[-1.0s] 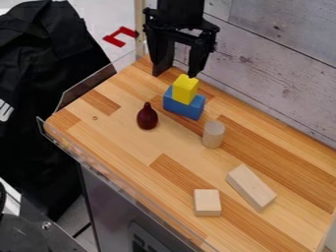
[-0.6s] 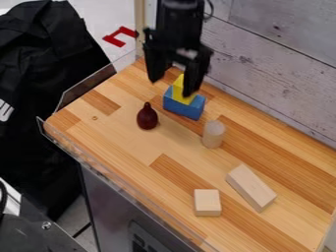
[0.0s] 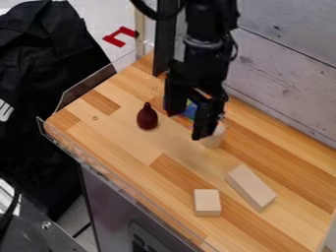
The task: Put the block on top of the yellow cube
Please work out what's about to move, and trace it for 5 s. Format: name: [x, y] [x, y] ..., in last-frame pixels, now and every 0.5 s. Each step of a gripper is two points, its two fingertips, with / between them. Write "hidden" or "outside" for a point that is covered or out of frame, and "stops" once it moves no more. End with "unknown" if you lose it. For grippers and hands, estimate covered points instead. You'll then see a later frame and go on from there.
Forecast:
small square wooden block: [207, 203] [207, 203] [207, 203] [207, 203] [207, 203] [208, 204] [208, 205] [208, 184] [204, 132] [200, 70] [186, 62]
black robot gripper: [173, 114]/[199, 138] [181, 142]/[202, 170] [195, 162]/[212, 194] [197, 172]/[213, 205] [196, 181]/[212, 215] [199, 190]/[216, 225] [200, 194]/[215, 227] [199, 177]/[216, 200] [194, 128]/[215, 145] [188, 69]/[212, 78] [175, 62]/[197, 69]

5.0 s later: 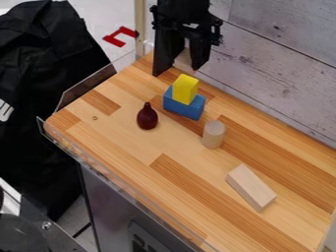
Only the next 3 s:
small square wooden block: [186, 62] [186, 66] [187, 71] [188, 73] [188, 75] [188, 77] [190, 77]
black robot gripper: [175, 62]/[197, 69] [174, 66]/[195, 74] [175, 71]/[196, 79] [176, 73]/[197, 81] [175, 74]/[199, 82] [172, 67]/[203, 78] [173, 46]/[204, 58]

